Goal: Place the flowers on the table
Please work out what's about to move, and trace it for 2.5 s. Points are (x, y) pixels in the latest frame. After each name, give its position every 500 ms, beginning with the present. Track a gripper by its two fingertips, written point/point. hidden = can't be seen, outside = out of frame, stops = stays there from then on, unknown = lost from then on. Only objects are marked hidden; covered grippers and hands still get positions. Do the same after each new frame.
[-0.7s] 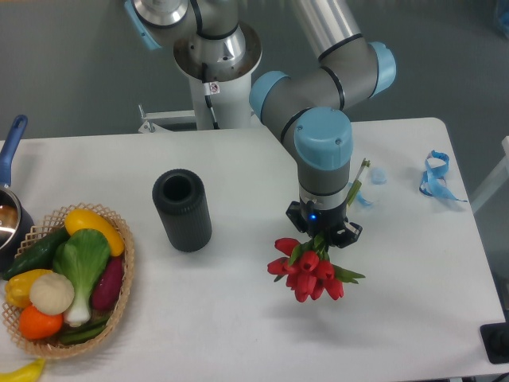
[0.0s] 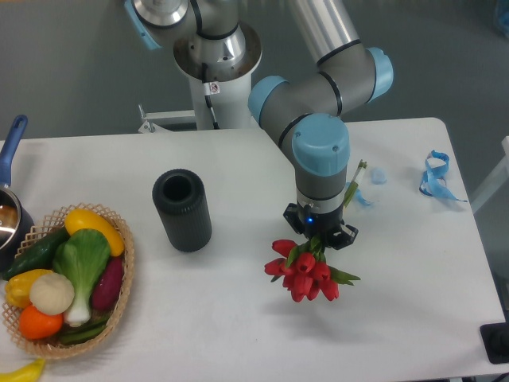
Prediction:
bunch of red tulips: (314, 251) (310, 254) (307, 268) (304, 280) (302, 284) (302, 284)
gripper: (323, 248)/(317, 245) (320, 250)/(313, 247) (318, 261)/(304, 254) (329, 273)/(292, 256) (333, 269)/(292, 251) (336, 253)/(295, 237)

